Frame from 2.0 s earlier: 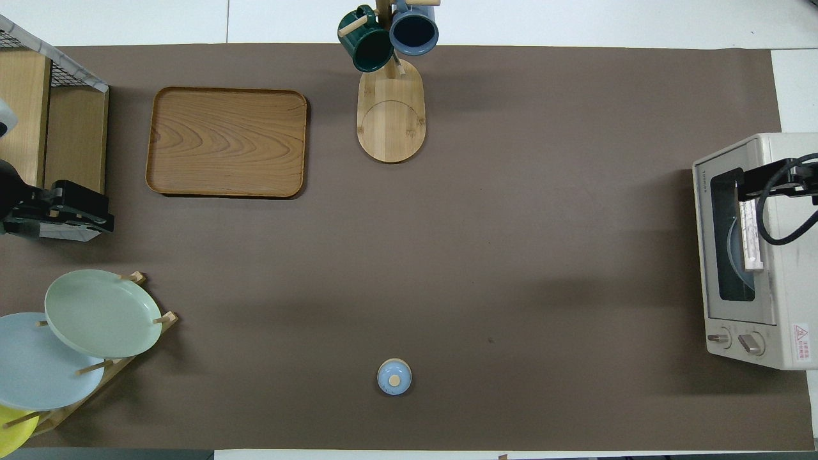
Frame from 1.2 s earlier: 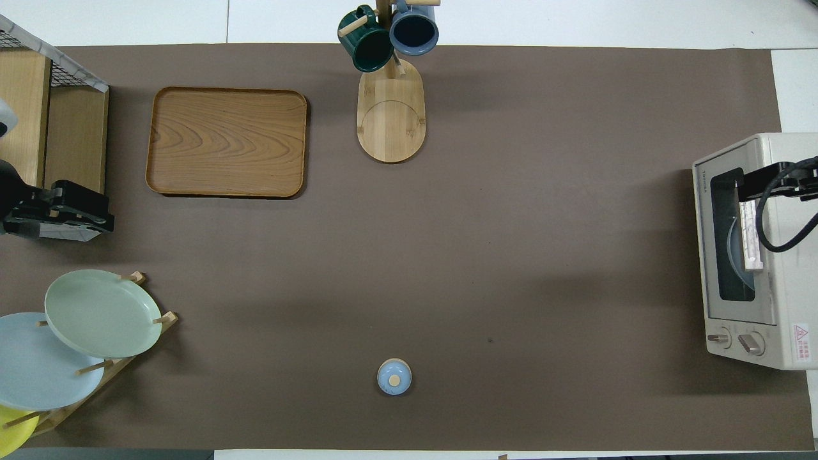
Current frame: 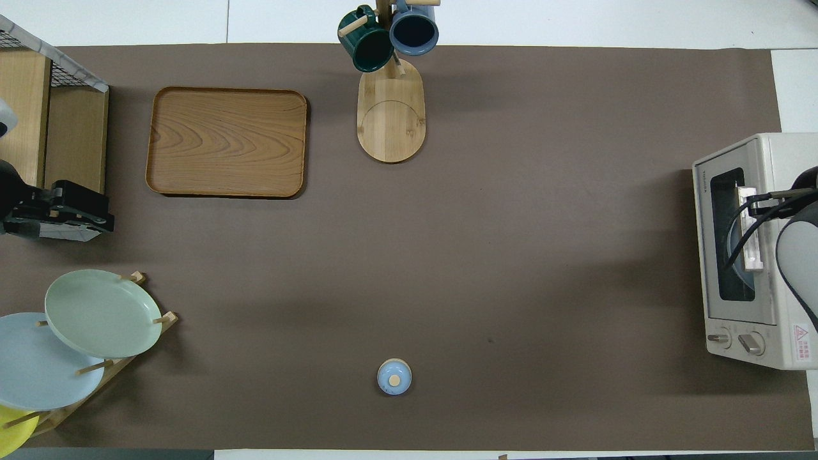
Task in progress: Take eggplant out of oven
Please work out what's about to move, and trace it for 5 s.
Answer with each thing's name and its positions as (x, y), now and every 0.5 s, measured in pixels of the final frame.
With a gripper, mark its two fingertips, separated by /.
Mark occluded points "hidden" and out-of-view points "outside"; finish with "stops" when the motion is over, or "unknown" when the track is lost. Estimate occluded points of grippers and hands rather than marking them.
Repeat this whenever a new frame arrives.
toaster oven door with glass window: (734, 234) (733, 234) (730, 234) (702, 236) (674, 238) (666, 239) stops
robot's left gripper: (105, 222)/(34, 230) (105, 222)/(34, 230) (105, 222)/(34, 230) (105, 222)/(34, 230) (105, 222)/(34, 230) (105, 220)/(34, 228) (107, 206)/(45, 213) (126, 189)/(63, 197) (143, 180)/(85, 190) (148, 177)/(92, 189) (136, 158)/(94, 184)
robot's right gripper: (762, 218)/(761, 218) (754, 227)/(754, 227) (750, 229)/(749, 229) (674, 231)/(673, 231) (630, 232)/(629, 232) (620, 233)/(619, 233) (616, 234)/(616, 234) (618, 229)/(613, 229) (663, 223)/(627, 226) (682, 243)/(647, 243) (679, 248)/(663, 248)

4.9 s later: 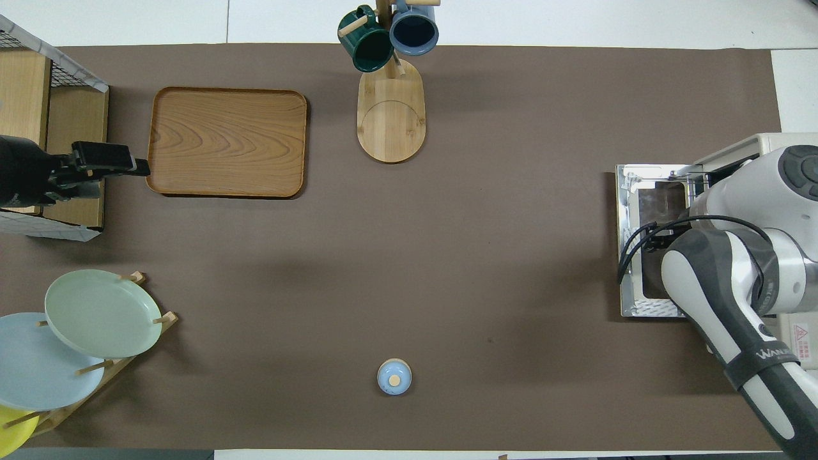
dark purple eggplant: hidden hidden hidden (516, 246) (429, 252) (400, 256) hidden hidden (400, 256) stops
light blue plate: hidden (722, 238) hidden (528, 239) (439, 247) (409, 252) hidden hidden (409, 252) stops
robot's left gripper: (140, 163)/(95, 186) (138, 154)/(97, 183) (143, 177)/(94, 192) (141, 206)/(87, 206) (135, 205)/(82, 208) (135, 203)/(81, 210) (142, 202)/(88, 212) (214, 197)/(161, 218) (376, 218)/(333, 251) (408, 231)/(371, 259) (407, 227)/(372, 251)
robot's right gripper: (682, 246)/(654, 247) (662, 244)/(661, 244) (583, 246)/(582, 246) (470, 244)/(469, 245) (384, 254)/(383, 254) (367, 242)/(359, 242) (394, 216)/(384, 217) (531, 214)/(531, 214) (597, 234)/(597, 234) (612, 232)/(612, 232) (623, 229)/(622, 229)

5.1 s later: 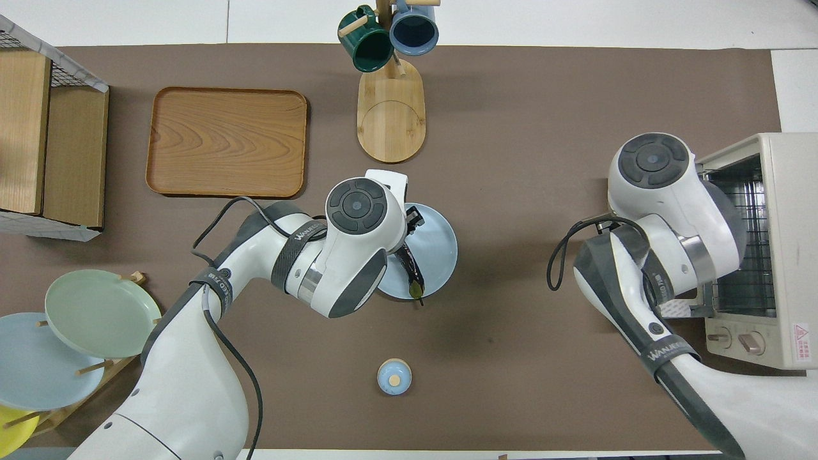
dark purple eggplant: (400, 256) (402, 256) (361, 226) (319, 194) (221, 153) stops
toaster oven door with glass window: (666, 240) (722, 234) (728, 234) stops
robot's left gripper: (407, 227)/(373, 251) (402, 237)/(387, 247) (395, 222)/(379, 232) (286, 157)/(268, 164) (223, 133)/(205, 136) (229, 127)/(212, 129) (236, 124)/(193, 129) (175, 106)/(121, 115) (117, 166)/(49, 176) (128, 227)/(62, 237) (103, 231)/(31, 240)
robot's right gripper: (634, 227)/(633, 227) (738, 229)/(738, 229) (746, 230)/(745, 230) (754, 227)/(722, 231) (786, 213)/(716, 220) (789, 212)/(718, 219) (791, 210)/(721, 218) (790, 210)/(720, 217) (794, 209)/(723, 215) (806, 212)/(734, 212) (808, 210)/(735, 211)

